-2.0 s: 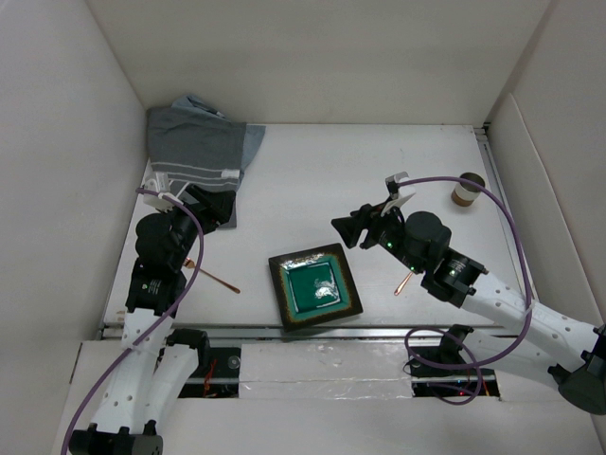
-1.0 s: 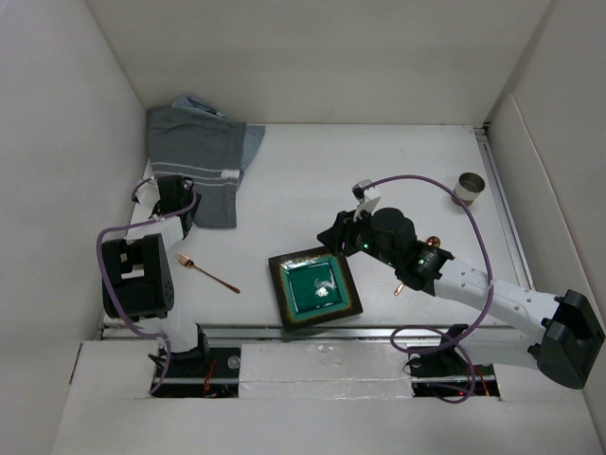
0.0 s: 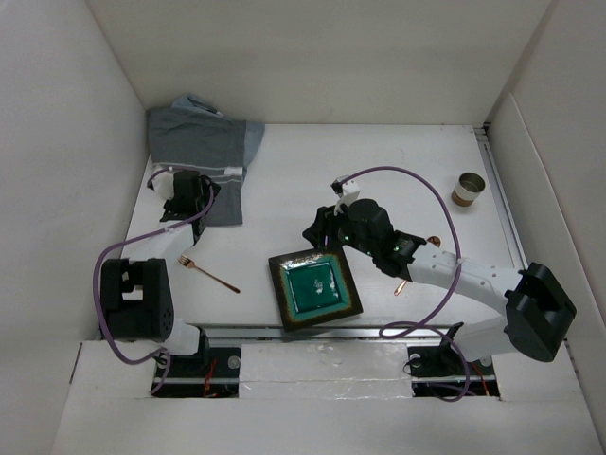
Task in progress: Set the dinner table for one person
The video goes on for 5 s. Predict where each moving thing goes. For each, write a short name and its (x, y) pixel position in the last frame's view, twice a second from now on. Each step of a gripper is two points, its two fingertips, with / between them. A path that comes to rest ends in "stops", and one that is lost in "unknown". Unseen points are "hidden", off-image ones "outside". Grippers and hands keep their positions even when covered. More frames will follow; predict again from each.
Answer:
grey striped cloth placemat: (201, 156) (201, 156) (207, 156) (223, 162) (228, 164) (228, 164) (235, 162) (278, 157) (298, 170) (298, 163) (290, 153)
robot's left gripper: (201, 203)/(212, 185) (195, 221)/(203, 206) (227, 211)/(229, 210) (269, 205)/(278, 200) (248, 212)/(258, 205) (246, 219)/(255, 211) (241, 223)/(251, 214) (248, 233)/(261, 221) (261, 221)/(276, 206) (275, 188)/(276, 187) (238, 55)/(251, 47)
robot's right gripper: (303, 232)/(315, 228) (304, 232)/(316, 228) (305, 223)/(317, 220) (334, 202)/(347, 203) (312, 201)/(324, 206) (301, 192)/(309, 197) (310, 187)/(310, 187) (333, 82)/(333, 82) (311, 112)/(311, 112) (313, 112)/(313, 112) (367, 126)/(367, 126)

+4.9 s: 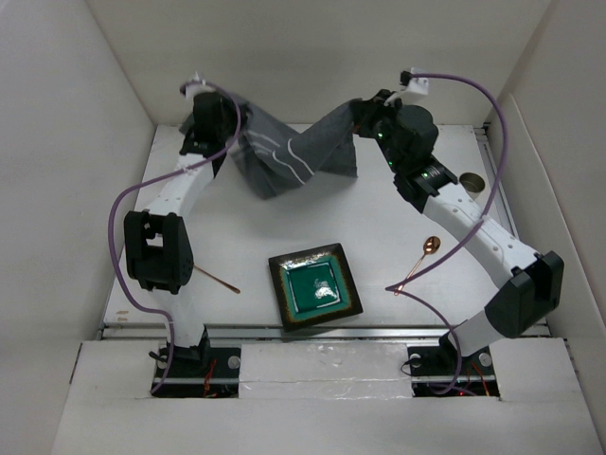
grey striped cloth placemat: (287, 147) (296, 170) (303, 172) (303, 171) (305, 171) (307, 147) (317, 145) (332, 172) (320, 125) (311, 138) (312, 178)
robot's left gripper: (244, 109)/(245, 108) (246, 146)/(268, 136) (225, 183)/(236, 173) (235, 221)/(243, 209) (240, 211)/(242, 208) (218, 121)/(219, 119) (132, 57)/(133, 55) (216, 91)/(218, 89) (200, 54)/(202, 52) (215, 176)/(216, 175) (223, 214)/(224, 213)
robot's right gripper: (352, 102)/(352, 102) (376, 160)/(376, 160) (381, 149)/(381, 149) (384, 147)/(384, 147) (386, 147)/(386, 147) (409, 112)/(409, 112) (499, 49)/(499, 49) (453, 63)/(453, 63) (419, 59)/(419, 59) (404, 166)/(404, 166) (398, 201)/(398, 201)

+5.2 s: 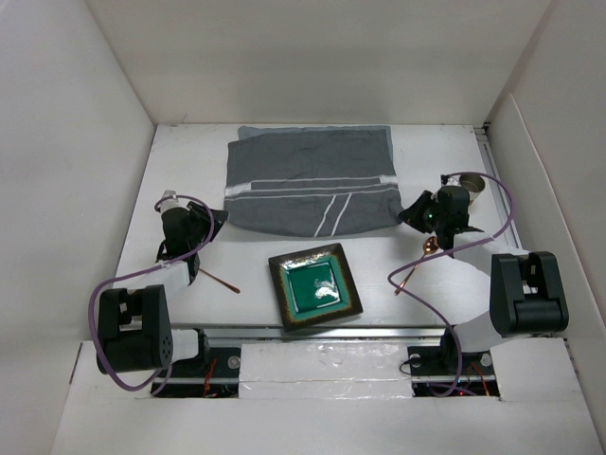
square green plate: (314, 286) (314, 286) (314, 287) (313, 288) (305, 220) (299, 166) (304, 178) stops
robot's left gripper: (221, 217)/(224, 212) (215, 205)/(217, 203) (220, 191)/(227, 189) (223, 201)/(230, 200) (219, 201)/(227, 199) (217, 201)/(225, 199) (217, 202)/(225, 199) (203, 206)/(212, 201) (201, 251)/(209, 241) (200, 282)/(208, 271) (196, 274)/(201, 266)
robot's right gripper: (399, 214)/(401, 215) (385, 226)/(385, 226) (347, 273)/(359, 273) (339, 277)/(339, 277) (328, 227)/(328, 227) (327, 162)/(327, 162) (329, 169)/(329, 169) (328, 164)/(340, 172) (354, 139)/(371, 143) (372, 152)/(388, 156) (375, 146)/(391, 149)

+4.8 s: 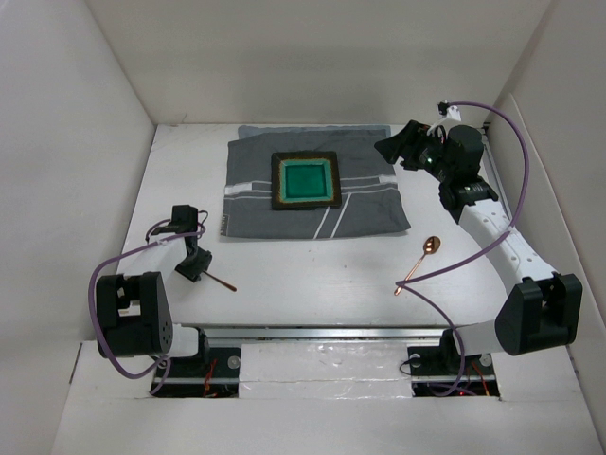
copper fork: (204, 271) (202, 268) (247, 178) (254, 184) stops
robot's left gripper: (197, 277)/(203, 269) (196, 266)/(198, 264) (240, 162)/(243, 161) (255, 177)/(258, 177) (257, 177)/(259, 177) (252, 183)/(255, 182) (249, 179)/(257, 178) (262, 161)/(267, 161) (239, 205)/(243, 206) (232, 236)/(239, 239) (226, 235)/(233, 238)
robot's right gripper: (376, 144)/(392, 147) (374, 147)/(390, 150) (361, 151)/(378, 153) (358, 170)/(377, 171) (352, 178)/(371, 178) (350, 180)/(369, 179) (341, 189)/(362, 187) (384, 226)/(384, 226) (408, 251)/(415, 255) (420, 255)/(427, 259) (420, 258)/(426, 261)

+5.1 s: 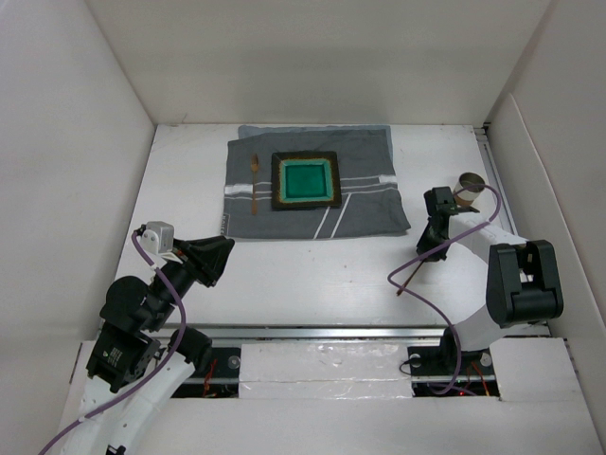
copper spoon: (419, 264) (401, 260) (362, 201) (352, 183) stops
white and brown cup: (468, 189) (468, 189) (468, 189) (468, 189) (468, 189) (468, 189) (468, 189) (468, 189) (466, 189) (465, 189) (424, 150)
robot's left gripper: (226, 235)/(233, 238) (224, 234)/(232, 236) (231, 231)/(239, 233) stops
robot's right gripper: (421, 259)/(424, 260) (404, 259)/(404, 259) (361, 188)/(361, 188) (353, 171)/(353, 171) (353, 170)/(353, 170) (350, 175)/(357, 175) (379, 155)/(379, 155) (470, 173)/(480, 180) (463, 176)/(471, 181) (460, 172)/(467, 175) (429, 154)/(429, 154)

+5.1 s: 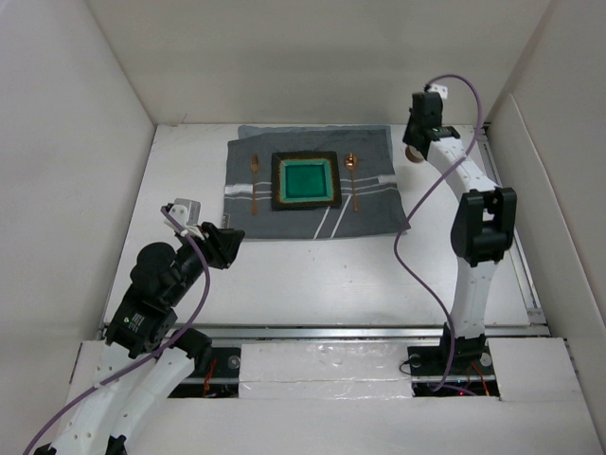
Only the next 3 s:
white and brown cup: (419, 145) (383, 128) (373, 134) (373, 138) stops
robot's left gripper: (235, 229)/(243, 230) (237, 228)/(245, 230) (237, 228)/(245, 229) (236, 228)/(244, 229) (236, 228)/(244, 229) (208, 226)/(231, 228) (166, 225)/(192, 221)
robot's right gripper: (417, 138)/(417, 138) (378, 121)/(378, 121) (367, 128)/(367, 128) (367, 129)/(369, 129) (361, 135)/(377, 133) (402, 78)/(438, 87) (483, 188)/(505, 204)

